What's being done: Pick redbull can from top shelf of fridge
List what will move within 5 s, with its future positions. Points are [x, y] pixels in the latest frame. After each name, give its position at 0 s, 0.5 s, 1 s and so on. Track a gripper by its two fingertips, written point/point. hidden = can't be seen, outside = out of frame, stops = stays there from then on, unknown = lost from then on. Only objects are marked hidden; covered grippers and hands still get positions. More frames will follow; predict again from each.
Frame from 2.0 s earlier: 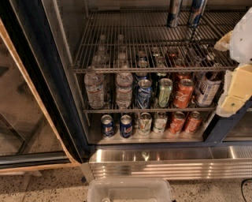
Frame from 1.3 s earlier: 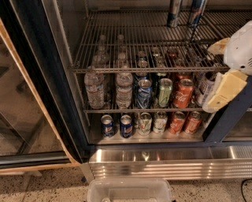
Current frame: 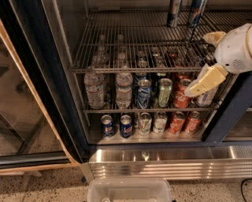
white gripper with yellow fingers: [187, 94]/[204, 37] [183, 82]/[206, 26] [181, 77]/[207, 22] [178, 63]/[214, 9] [175, 44]/[221, 0] [176, 35]/[224, 0] [172, 30]/[221, 0] [165, 26]/[216, 0] [158, 19]/[210, 0] [152, 15]/[204, 0] [144, 15]/[196, 0]

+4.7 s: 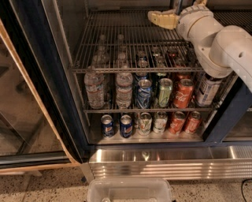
white gripper with yellow fingers: [149, 15]/[202, 0] [141, 15]/[193, 0] [142, 12]/[196, 0] [147, 10]/[203, 0] [149, 9]/[206, 0] [159, 8]/[220, 1] [167, 8]/[230, 4] [175, 7]/[236, 5] [179, 6]/[237, 7] [178, 6]/[236, 8] [176, 4]/[232, 9]

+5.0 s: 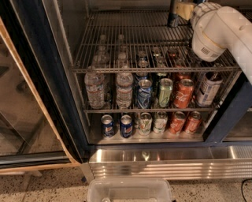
white gripper with yellow fingers: [176, 4]/[232, 9] [174, 1]/[227, 4] [174, 0]/[227, 0] [177, 0]/[230, 0] [179, 0]/[230, 0] [181, 0]/[226, 0] [183, 0]/[221, 0] [183, 5]/[218, 5] [184, 7]/[215, 7] [186, 2]/[213, 3] [187, 0]/[209, 2]

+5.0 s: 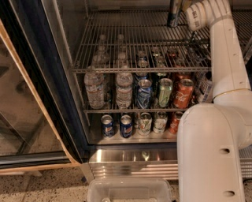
blue and silver Red Bull can: hidden hidden hidden hidden hidden hidden [196, 14] [198, 14] [198, 16] [197, 18] [199, 19]
white gripper with yellow fingers: [187, 0]/[209, 2] [191, 2]/[207, 4] [192, 3]/[206, 4] [192, 4]/[206, 5] [192, 6]/[206, 6] [191, 8]/[204, 7] [190, 10]/[203, 8] [191, 10]/[204, 7] [191, 12]/[203, 9] [189, 16]/[201, 11] [191, 17]/[202, 12]

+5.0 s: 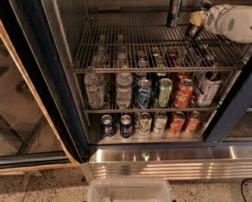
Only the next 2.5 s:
blue and silver Red Bull can: [199, 19] [198, 22] [199, 26] [201, 28] [205, 28] [207, 28]
white gripper with yellow fingers: [191, 17]/[202, 12] [189, 19]/[200, 14] [189, 23]/[200, 17] [190, 26]/[200, 20] [193, 27]/[202, 21] [195, 26]/[204, 20]

